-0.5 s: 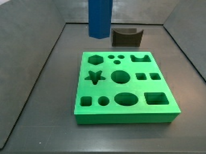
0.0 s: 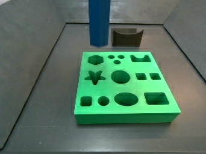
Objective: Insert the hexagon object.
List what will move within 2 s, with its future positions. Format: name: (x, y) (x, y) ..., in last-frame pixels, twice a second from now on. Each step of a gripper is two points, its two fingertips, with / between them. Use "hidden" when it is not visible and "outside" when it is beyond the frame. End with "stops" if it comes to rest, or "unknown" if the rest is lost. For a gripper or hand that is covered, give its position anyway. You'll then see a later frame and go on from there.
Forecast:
blue hexagonal peg: (99, 21) (97, 28) (94, 34) (91, 36) (93, 41)
robot gripper: outside outside (83, 24)/(105, 24) (80, 27)/(101, 27) (83, 35)/(102, 34)

